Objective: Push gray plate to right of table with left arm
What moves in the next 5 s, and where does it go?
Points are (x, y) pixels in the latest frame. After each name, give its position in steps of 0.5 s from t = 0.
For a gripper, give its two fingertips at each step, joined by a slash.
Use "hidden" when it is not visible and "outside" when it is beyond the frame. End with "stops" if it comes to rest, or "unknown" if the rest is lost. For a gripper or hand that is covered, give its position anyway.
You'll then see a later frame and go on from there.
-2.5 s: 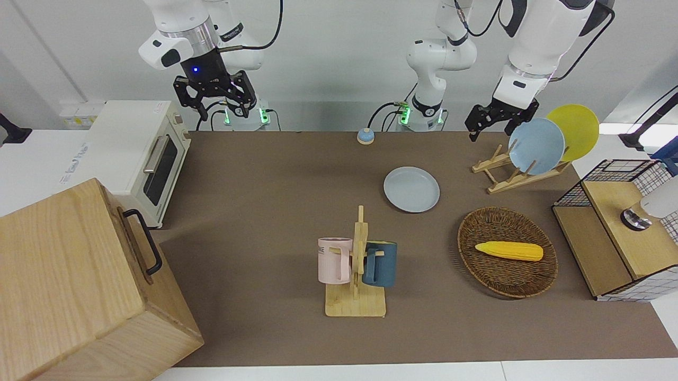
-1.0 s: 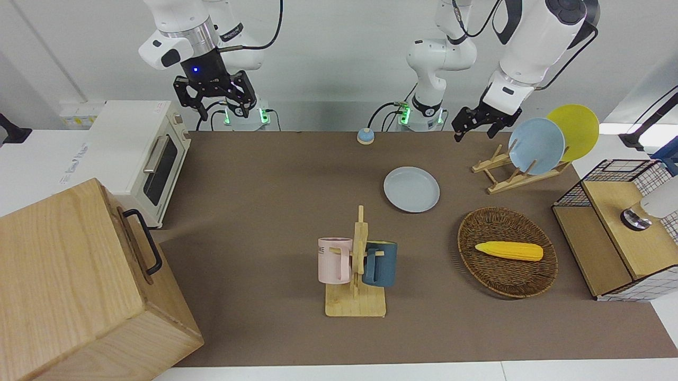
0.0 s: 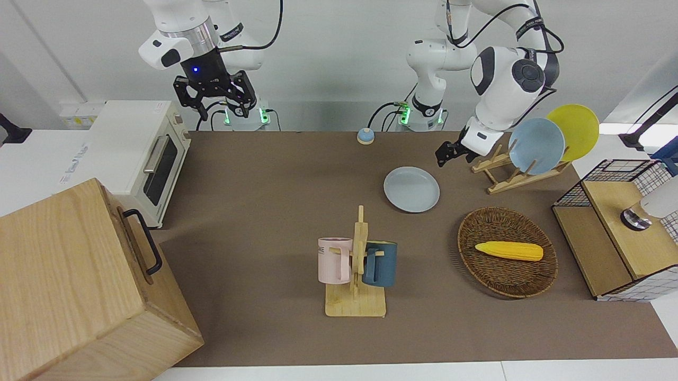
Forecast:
gray plate: (411, 189) (411, 189) (411, 189) (411, 189) (411, 189) (411, 189) (411, 189) (410, 189) (408, 189) (399, 189) (386, 190)
right gripper: (440, 167)/(467, 163) (434, 175)/(459, 171) (429, 181)/(453, 176) (427, 184)/(449, 181) (427, 187)/(445, 185) (427, 189)/(440, 188) (429, 189)/(436, 188) (431, 188)/(434, 187) (429, 188)/(432, 187) (420, 188)/(424, 187) (407, 187)/(411, 186)

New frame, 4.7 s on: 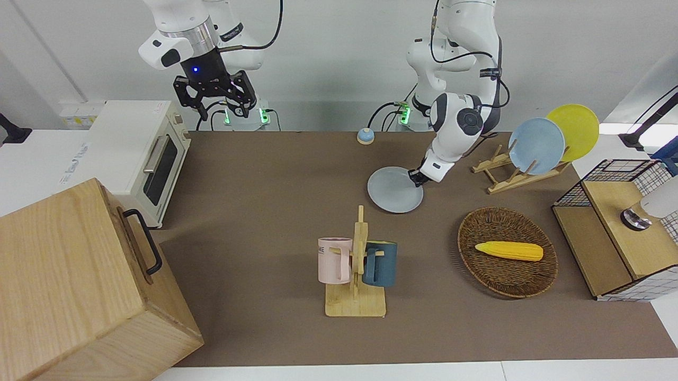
gray plate: (395, 189) (378, 190) (364, 189) (350, 188) (337, 187) (323, 188) (310, 188) (300, 189) stops
right gripper: (416, 187)/(420, 186) (399, 187)/(403, 186) (385, 186)/(389, 185) (371, 185)/(375, 184) (358, 184)/(361, 183) (345, 185)/(348, 184) (332, 185)/(335, 184) (321, 185)/(327, 184) (315, 186)/(330, 182) (313, 184)/(335, 179) (320, 176)/(346, 173)

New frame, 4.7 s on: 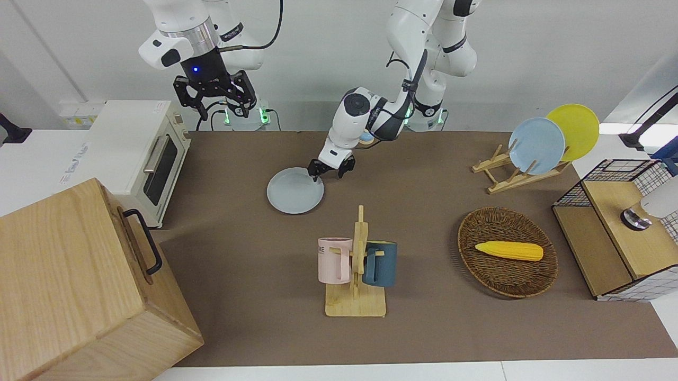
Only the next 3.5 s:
right gripper: (315, 182)/(339, 178) (326, 170)/(352, 169) (360, 166)/(388, 165) (399, 163)/(428, 160) (438, 157)/(467, 153) (465, 148)/(495, 144) (479, 135)/(508, 131) (486, 137)/(516, 132)

